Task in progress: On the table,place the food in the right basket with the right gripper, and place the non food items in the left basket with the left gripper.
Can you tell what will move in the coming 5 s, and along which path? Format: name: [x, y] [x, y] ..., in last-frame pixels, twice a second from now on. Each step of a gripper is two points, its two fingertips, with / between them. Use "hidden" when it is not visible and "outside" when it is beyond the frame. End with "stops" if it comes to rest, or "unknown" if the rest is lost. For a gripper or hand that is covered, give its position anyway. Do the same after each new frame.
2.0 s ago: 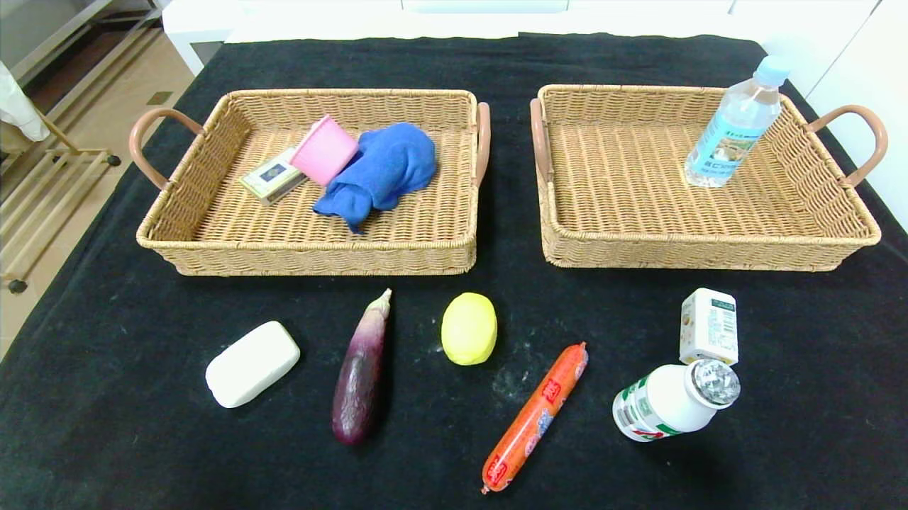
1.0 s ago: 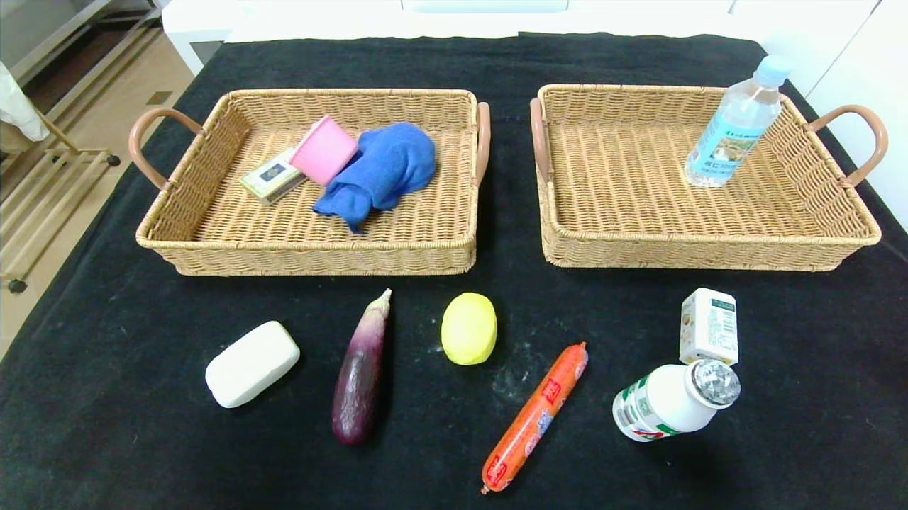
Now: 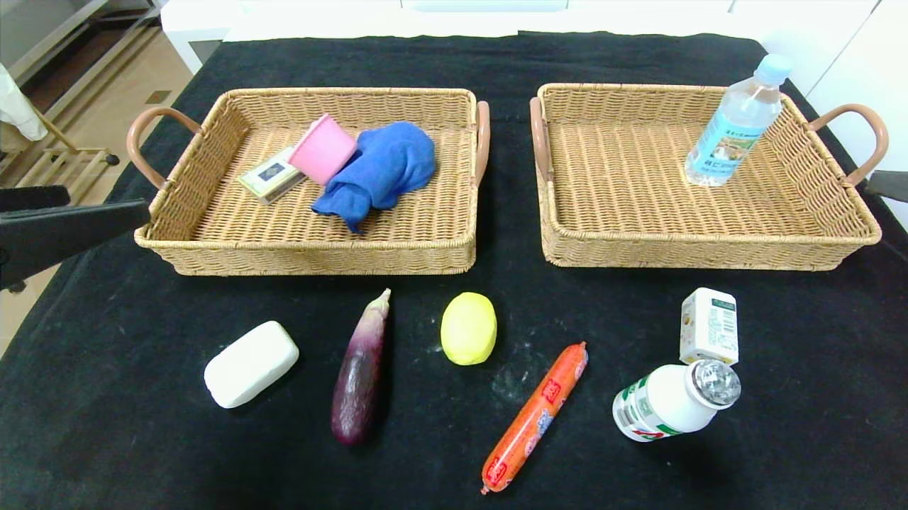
left gripper: [148, 213]/[67, 195] [199, 224]/[120, 195] [250, 235]/[174, 194] [298, 245]/[224, 193] [300, 250]/[224, 195] [302, 255]/[223, 198] stops
right gripper: [867, 181]/[907, 170] [832, 194]/[884, 183] [797, 206]/[861, 195] [763, 220]/[836, 208] [739, 246]/[794, 233] [715, 272]/[752, 258] [689, 293]/[741, 286] [662, 312]/[745, 314] [653, 320]/[746, 324] [654, 324]/[745, 328] [659, 327]/[744, 330]

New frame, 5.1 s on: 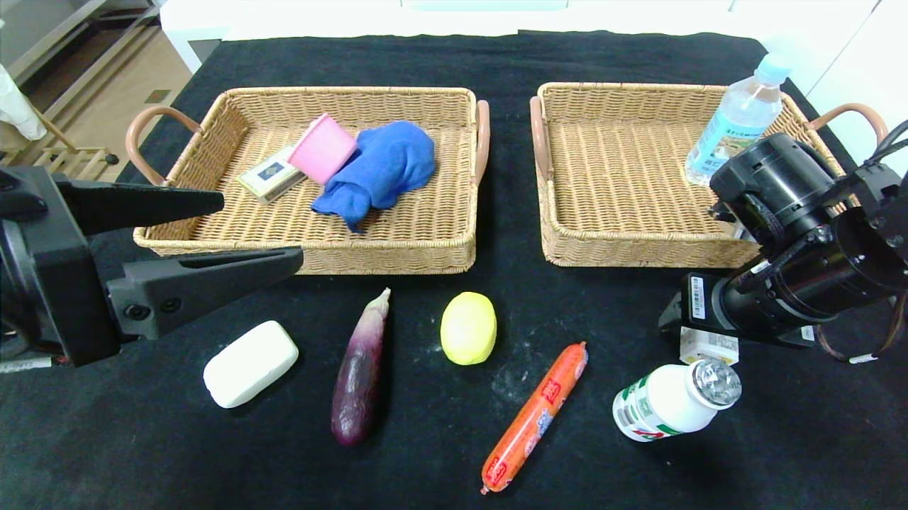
small white drink carton: [709, 327] [703, 331] [710, 334] [737, 311] [760, 239] [749, 165] [719, 143] [684, 135] [650, 126] [621, 154] [620, 152]
right gripper: [660, 327]/[743, 330] [669, 330]/[734, 331] [677, 332]/[738, 333] [702, 313]/[762, 308] [724, 241]/[780, 232] [715, 168]/[767, 159] [687, 148]/[734, 137] [656, 141]/[698, 128] [624, 133]/[661, 119] [617, 134]/[657, 117] [617, 124]/[655, 108]

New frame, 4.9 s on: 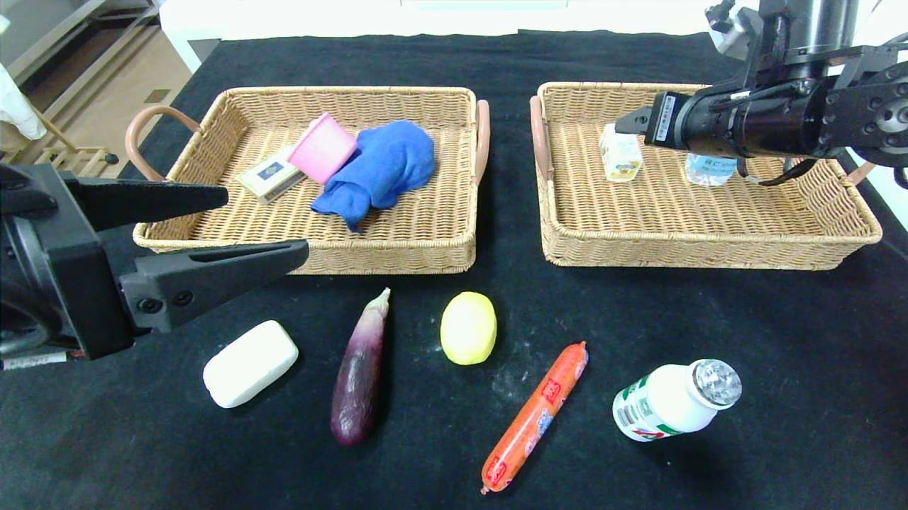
right gripper: [614, 127]/[653, 111] [639, 105]/[674, 92] [687, 126]/[721, 113] [724, 211]/[759, 181] [730, 302]/[758, 239] [732, 389]/[754, 294] [715, 420]/[740, 319] [698, 451]/[727, 345] [679, 469]/[710, 362] [656, 453]/[687, 354] [632, 436]/[664, 346]

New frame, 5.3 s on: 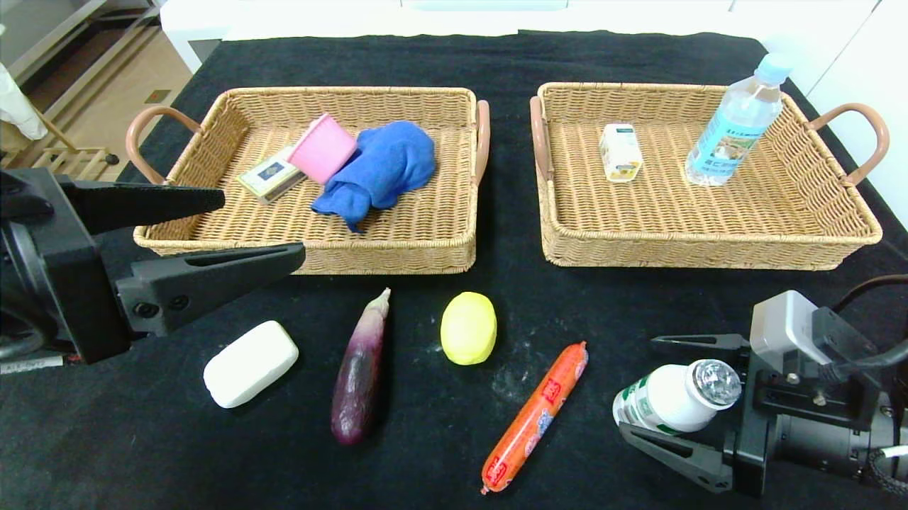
white AD milk bottle: [674, 401] [675, 395] [679, 385] [689, 365] [728, 294] [767, 224] [797, 178] [814, 169] [831, 160] [829, 163] [804, 182]
right gripper: [620, 428]/[651, 341] [624, 414]/[648, 351] [628, 399]/[648, 351] [637, 379]/[658, 331] [672, 303]/[697, 268] [708, 228]/[737, 204] [739, 178]/[768, 161] [762, 166]/[787, 149] [786, 153]/[806, 136] [786, 156]/[806, 138] [778, 156]/[813, 143]

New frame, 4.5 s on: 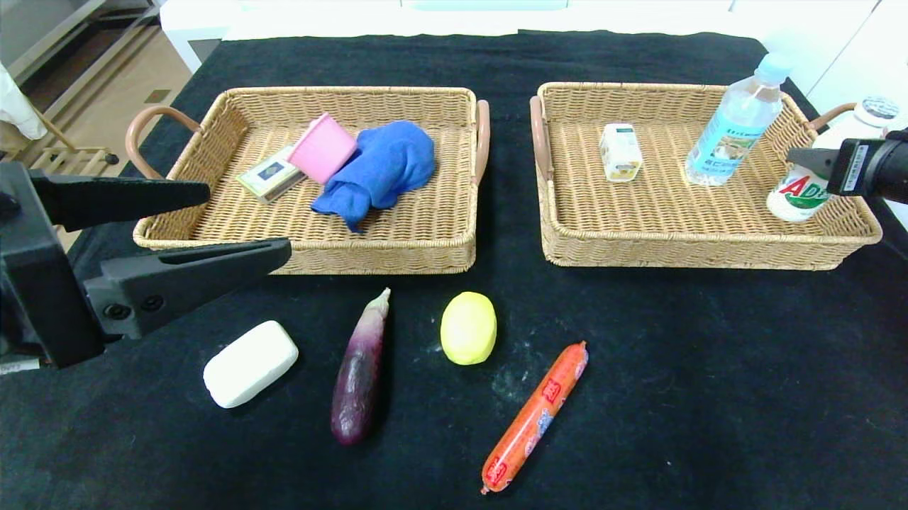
white AD milk bottle: [829, 163] [802, 183] stops
right gripper: [786, 156]/[806, 139] [778, 156]/[814, 143] [788, 160]/[824, 147] [799, 165]/[835, 152] [785, 180]/[820, 167] [753, 203]/[790, 191] [680, 252]/[721, 243] [595, 306]/[644, 301] [536, 350]/[591, 348] [507, 386]/[567, 388] [497, 406]/[562, 412]

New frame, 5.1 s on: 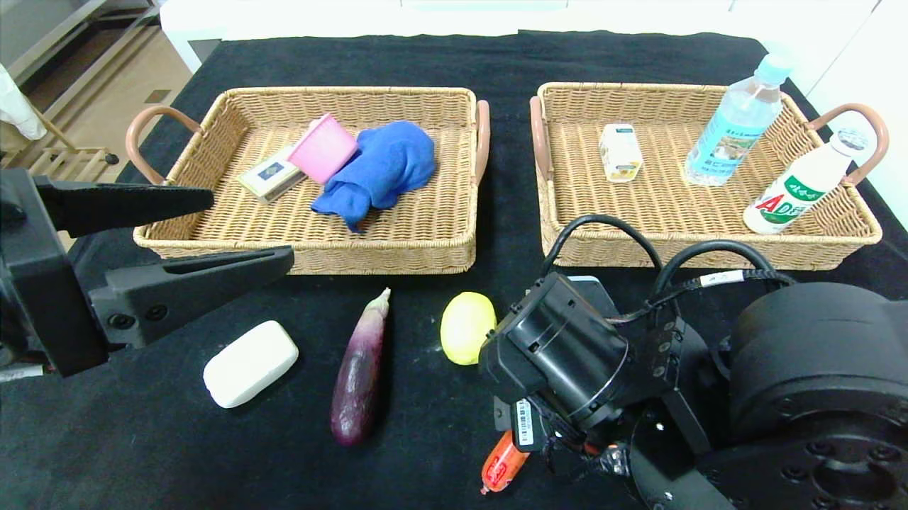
red wrapped sausage: [535, 417] [535, 417] [537, 423] [543, 429] [545, 428] [547, 411] [566, 355] [593, 281] [623, 212] [659, 156] [685, 115]
left gripper: [292, 258]/[213, 198] [291, 258]/[211, 198] [288, 256]/[209, 197] [288, 256]/[209, 197] [288, 256]/[209, 197] [288, 256]/[209, 197] [287, 256]/[207, 197] [285, 255]/[206, 196] [283, 254]/[203, 195] [278, 252]/[198, 192] [275, 251]/[194, 190]
right gripper: [494, 411]/[560, 418] [493, 421]/[559, 429] [517, 427]/[556, 430] [531, 428]/[558, 429] [532, 427]/[559, 428] [531, 406]/[562, 407] [548, 344]/[581, 346] [575, 266]/[609, 267] [604, 194]/[638, 196] [641, 143]/[674, 142] [668, 105]/[701, 103]

